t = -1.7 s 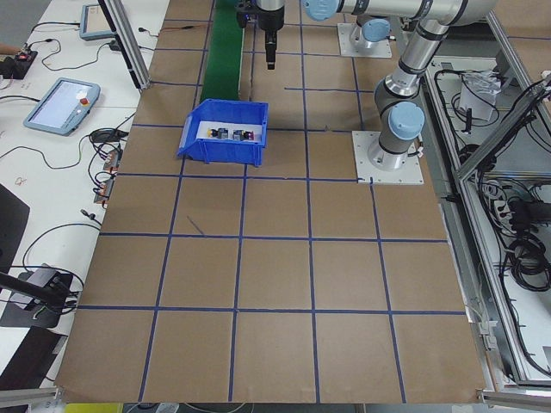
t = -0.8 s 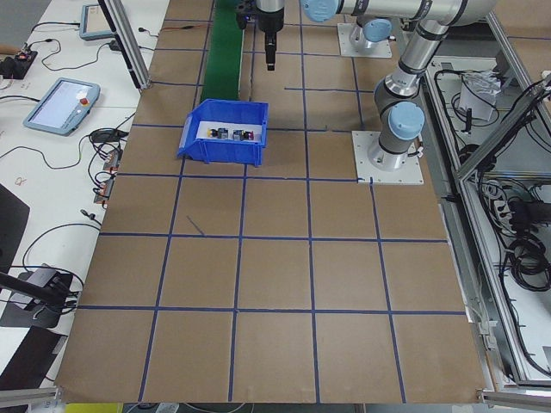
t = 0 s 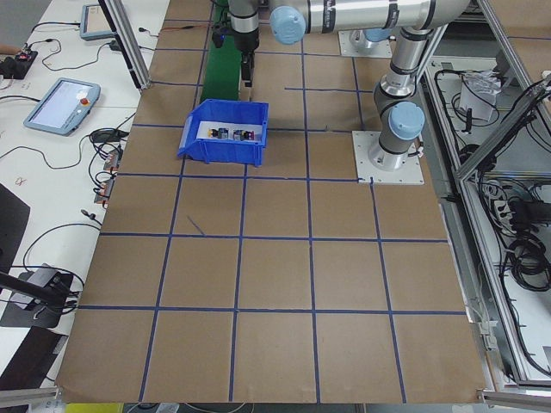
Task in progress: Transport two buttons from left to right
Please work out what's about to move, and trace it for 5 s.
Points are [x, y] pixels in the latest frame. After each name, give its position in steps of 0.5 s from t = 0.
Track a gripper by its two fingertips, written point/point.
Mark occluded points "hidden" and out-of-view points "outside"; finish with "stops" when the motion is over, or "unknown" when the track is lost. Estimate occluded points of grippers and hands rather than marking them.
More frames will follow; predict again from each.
red push button: [244, 135] [244, 135] [244, 135] [244, 135] [239, 123] [233, 110] [230, 97] [234, 82] [230, 81] [225, 83] [222, 87]
robot's left gripper: [244, 91]/[246, 74] [228, 121]/[230, 103] [237, 137]/[238, 120] [243, 143]/[243, 126] [244, 142]/[244, 132] [235, 125]/[235, 119] [230, 89]/[232, 83] [231, 82]/[236, 77] [225, 84]/[232, 81] [219, 83]/[227, 82] [216, 85]/[224, 85]

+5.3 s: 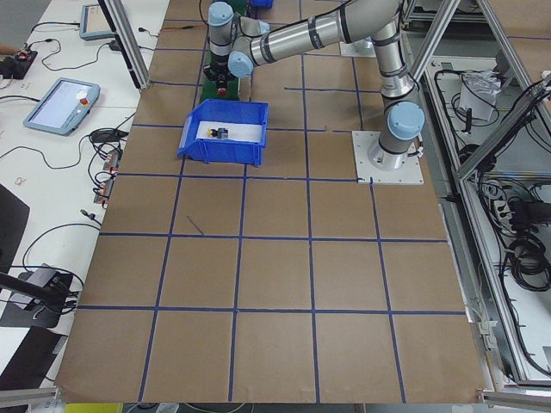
yellow push button: [218, 133] [218, 133] [218, 133] [218, 133] [218, 133] [218, 133] [218, 133] [218, 132] [218, 120] [218, 108] [220, 94]
robot's left gripper: [218, 88]/[225, 88] [220, 91]/[231, 90] [213, 83]/[234, 79] [211, 91]/[227, 80] [212, 111]/[221, 95] [220, 127]/[224, 110] [221, 136]/[223, 118] [225, 141]/[225, 129] [226, 140]/[226, 133] [225, 127]/[225, 120] [229, 96]/[231, 90]

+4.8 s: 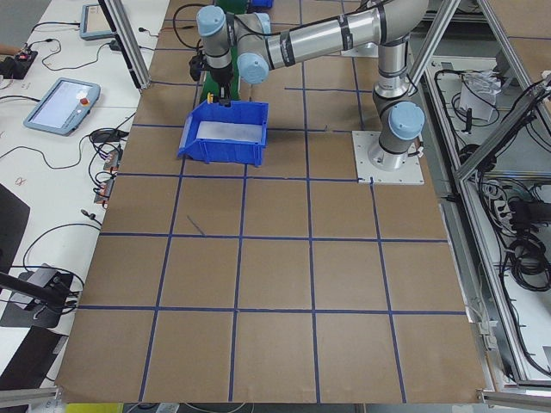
yellow push button: [219, 100] [222, 80] [224, 76] [225, 81] [226, 86] [222, 90] [221, 89] [221, 87] [221, 85] stops
robot's left gripper: [228, 107]/[228, 100] [231, 84]/[235, 79] [227, 84]/[234, 81] [222, 88]/[230, 88] [225, 95]/[233, 94] [218, 96]/[226, 96] [218, 100]/[227, 100] [209, 85]/[231, 84] [227, 67]/[248, 60] [264, 61]/[277, 46] [274, 65]/[278, 48]
robot's right gripper: outside outside outside outside outside outside outside outside outside [249, 3]/outside [240, 8]/outside

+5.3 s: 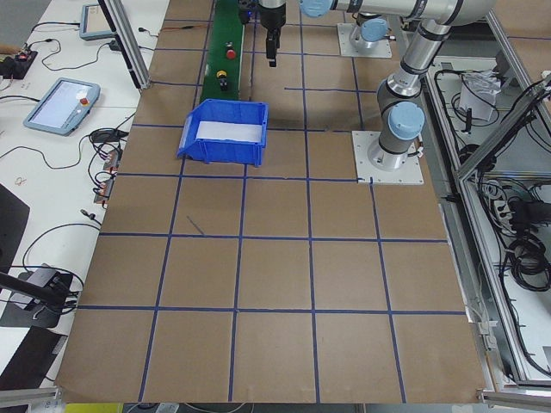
red push button: [230, 51] [231, 49] [231, 47] [231, 45] [232, 43] [232, 41] [232, 39] [230, 36] [229, 32] hidden hidden
yellow push button: [222, 80] [223, 78] [223, 75] [223, 73] [224, 70] [224, 68] [224, 66] [224, 64] [225, 62] stops
robot's right gripper: [238, 11]/[226, 3] [234, 15]/[218, 7] [232, 18]/[214, 11] [235, 23]/[217, 17] [237, 29]/[220, 24] [238, 35]/[220, 30] [238, 36]/[221, 32] [239, 38]/[224, 34] [235, 35]/[229, 33] [233, 13]/[226, 11] outside

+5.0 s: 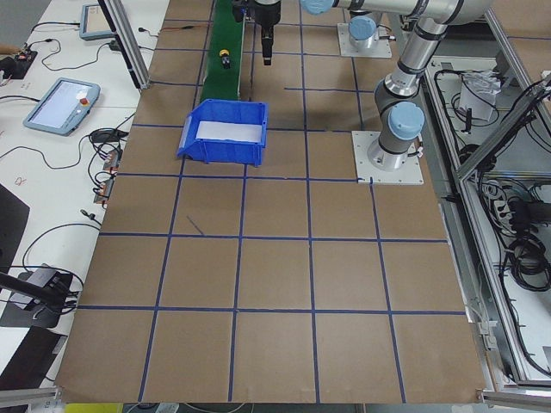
yellow push button: [225, 59] [225, 57] [225, 55] [226, 53] [226, 51] [226, 49] [226, 47] [226, 45] [226, 43] stops

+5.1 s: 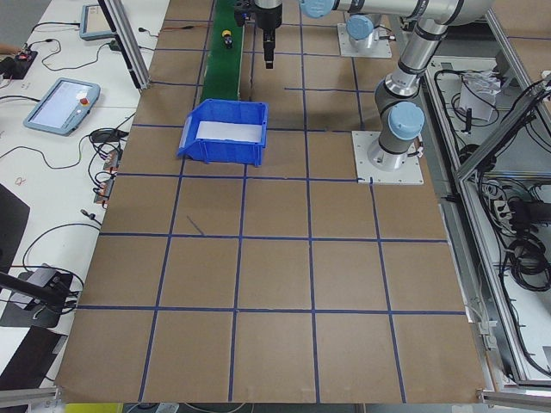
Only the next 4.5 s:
yellow push button: [227, 39] [228, 37] [228, 35] [228, 34] [228, 32] [228, 30] [229, 28] [229, 26] stops
robot's right gripper: outside outside outside outside outside [243, 0]/outside [236, 4]/outside [232, 8]/[217, 2] [233, 12]/[216, 6] [235, 14]/[218, 9]

